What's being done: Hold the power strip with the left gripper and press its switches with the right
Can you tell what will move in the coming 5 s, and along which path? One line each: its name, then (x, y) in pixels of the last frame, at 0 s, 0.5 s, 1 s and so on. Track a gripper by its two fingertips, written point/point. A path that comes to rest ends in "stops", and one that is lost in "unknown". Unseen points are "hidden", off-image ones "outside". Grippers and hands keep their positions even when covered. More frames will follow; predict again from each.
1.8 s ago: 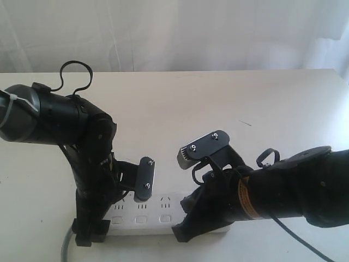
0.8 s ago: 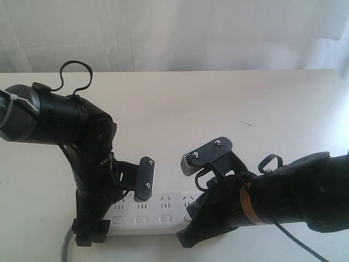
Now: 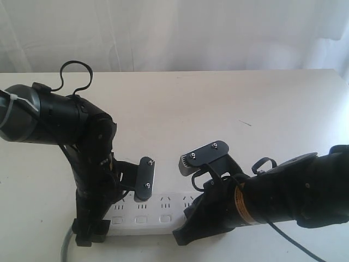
robot's left gripper: (134, 161)/(131, 202) (134, 162)/(130, 202) (134, 162)/(130, 202) (134, 162)/(130, 202) (133, 162)/(131, 202) (133, 162)/(131, 202) (133, 162)/(130, 203) (133, 162)/(131, 202) (133, 157)/(130, 208) (138, 108)/(146, 155) (146, 70)/(147, 72)
robot's right gripper: (184, 216)/(184, 216) (178, 218)/(178, 218) (199, 189)/(199, 189) (208, 209)/(208, 209) (208, 215)/(208, 215) (209, 219)/(209, 219) (206, 215)/(206, 215) (223, 143)/(223, 143) (226, 136)/(226, 136) stops

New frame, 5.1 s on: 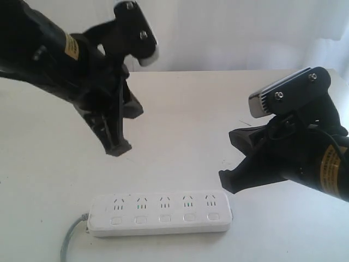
robot's left gripper: (146, 47)/(148, 49) outside outside (80, 23)/(83, 26) (80, 24)/(83, 27) (81, 28)/(84, 31) (62, 26)/(64, 29) (17, 32)/(20, 36) (23, 70)/(25, 74) outside outside
robot's right gripper: (228, 135)/(228, 135) (242, 117)/(242, 117) outside outside outside outside outside outside stops

